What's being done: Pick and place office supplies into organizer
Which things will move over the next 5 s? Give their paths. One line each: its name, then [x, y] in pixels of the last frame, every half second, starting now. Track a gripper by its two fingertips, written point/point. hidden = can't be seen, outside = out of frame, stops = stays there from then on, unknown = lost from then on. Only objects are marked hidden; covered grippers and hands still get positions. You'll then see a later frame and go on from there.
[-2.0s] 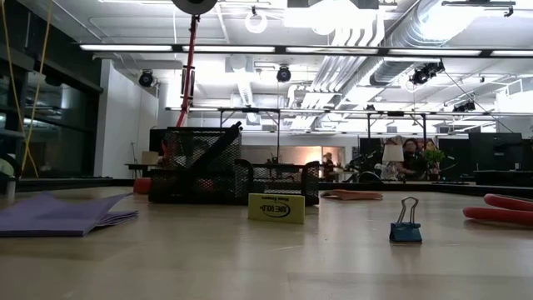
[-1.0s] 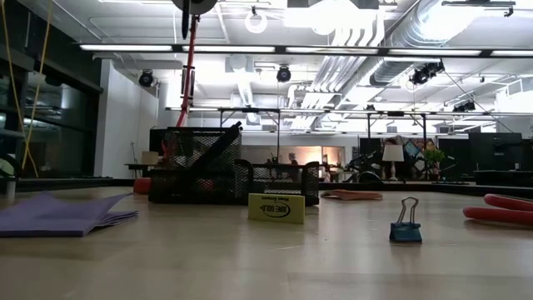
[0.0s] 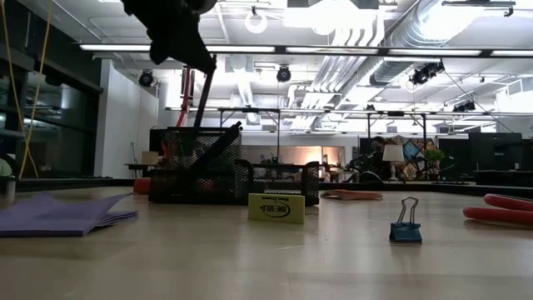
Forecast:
black pen: [204, 98] [198, 152] [192, 167] stops
purple sticky note pad: [58, 215] [58, 215] [58, 215] [58, 215] [58, 215] [58, 215] [58, 215] [60, 216] [71, 219] stops
robot's left gripper: [214, 61]/[214, 61] [218, 84]/[221, 78] [193, 66]/[194, 60] [155, 34]/[154, 28] outside outside [40, 158]/[57, 148] [10, 192]/[29, 186] [27, 194]/[44, 186] [37, 191]/[53, 183] [45, 190]/[61, 181]
robot's right gripper: outside outside outside outside/[352, 8] outside/[328, 22] outside outside outside outside outside outside

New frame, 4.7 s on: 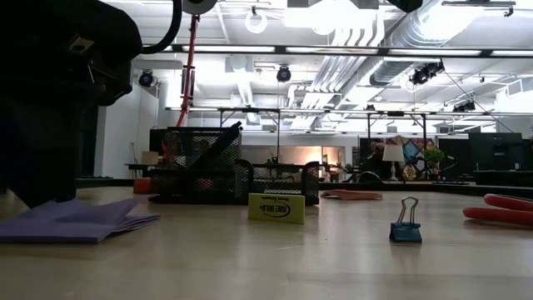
purple sticky note pad: [73, 220] [75, 221] [76, 222] [84, 217] [93, 211] [99, 213] [102, 220] [105, 226] stops
robot's left gripper: [42, 190]/[58, 182] [46, 190]/[62, 181] [46, 192]/[62, 184] [56, 201]/[56, 200] [74, 171]/[75, 171] [111, 129]/[111, 129] [128, 80]/[128, 80] [145, 23]/outside [167, 12]/outside [58, 58]/[54, 24] [18, 111]/[16, 108]
robot's right gripper: outside outside outside outside outside outside outside outside outside outside/[275, 5] [250, 38]/[240, 47]

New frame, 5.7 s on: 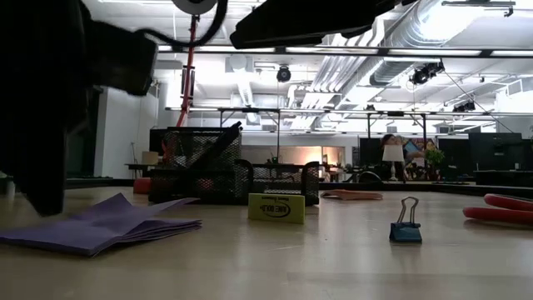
purple sticky note pad: [105, 226] [112, 227] [120, 229] [127, 230] [127, 230] [127, 230] [125, 229] [125, 228] [125, 228] [119, 228] [123, 223]
robot's left gripper: [45, 195]/[45, 195] [81, 200]/[81, 200] [129, 193]/[129, 193] [134, 141]/[134, 141] [12, 91]/[12, 91] outside outside outside outside outside outside
robot's right gripper: [240, 35]/[234, 43] [241, 35]/[235, 44] [281, 76]/[263, 80] [258, 120]/[239, 113] [182, 178]/[169, 151] [207, 209]/[185, 173] [211, 212]/[194, 180] [216, 217]/[200, 189] [205, 209]/[191, 183] [203, 218]/[197, 207] [203, 209]/[203, 209]

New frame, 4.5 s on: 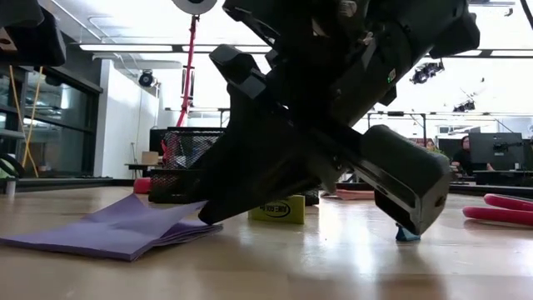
purple sticky note pad: [119, 228] [123, 223] [192, 158] [232, 146] [272, 133] [275, 140] [276, 145] [277, 162] [277, 181] stops
robot's right gripper: [203, 218]/[197, 207] [203, 209]/[203, 209] [208, 113]/[208, 113] [254, 86]/[254, 86] [276, 110]/[276, 110] [281, 117]/[281, 117] [284, 123]/[284, 123] [289, 130]/[289, 125] [295, 140]/[295, 136] [291, 145]/[292, 145] [288, 155]/[288, 155]

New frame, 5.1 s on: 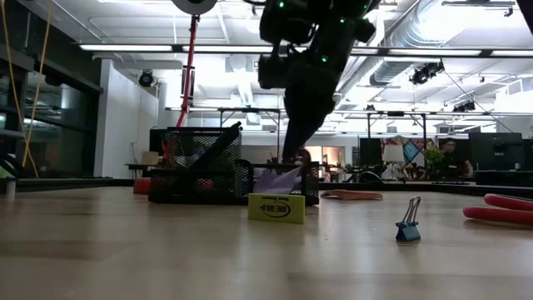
robot's right gripper: [286, 159]/[286, 159] [287, 184]/[287, 184] [282, 183]/[282, 183] [289, 195]/[289, 195] [272, 175]/[272, 175] [311, 127]/[312, 127] [339, 154]/[346, 155] [327, 182]/[334, 178] [325, 181]/[332, 176] [327, 186]/[334, 179] [332, 191]/[339, 184]

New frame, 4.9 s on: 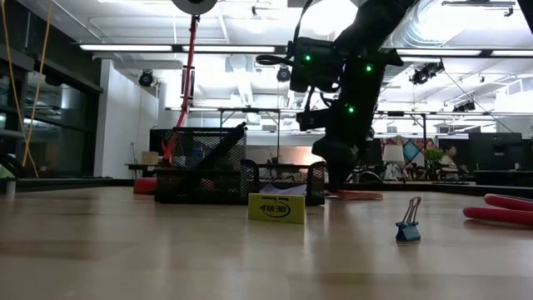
pink sticky note pad: [353, 195] [356, 195] [359, 195] [360, 195] [361, 194] [361, 194] [361, 194] [361, 194] [361, 194] [360, 194] [348, 184]
robot's right gripper: [333, 192]/[339, 184] [339, 196]/[345, 188] [348, 193]/[348, 192] [351, 173]/[351, 173] [352, 124]/[360, 122] [361, 166]/[370, 162] [359, 188]/[365, 180] [354, 197]/[359, 189] [357, 197]/[360, 193] [359, 196]/[359, 196] [344, 178]/[344, 178]

